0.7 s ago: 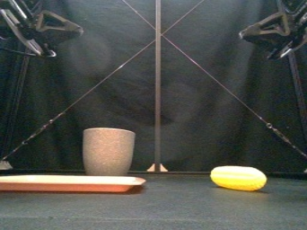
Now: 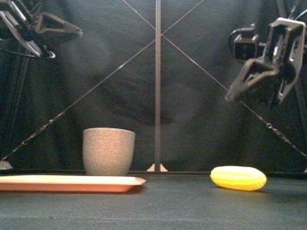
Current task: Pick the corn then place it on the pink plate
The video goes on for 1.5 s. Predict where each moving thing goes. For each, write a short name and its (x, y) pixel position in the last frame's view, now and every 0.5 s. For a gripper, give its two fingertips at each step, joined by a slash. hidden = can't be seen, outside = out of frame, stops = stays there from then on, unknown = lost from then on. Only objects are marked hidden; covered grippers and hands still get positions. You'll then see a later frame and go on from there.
yellow corn cob: (238, 178) (230, 178) (194, 178) (188, 178)
robot's right gripper: (231, 84)/(231, 86) (234, 130)/(237, 157) (217, 163)/(225, 182) (186, 160)/(195, 178)

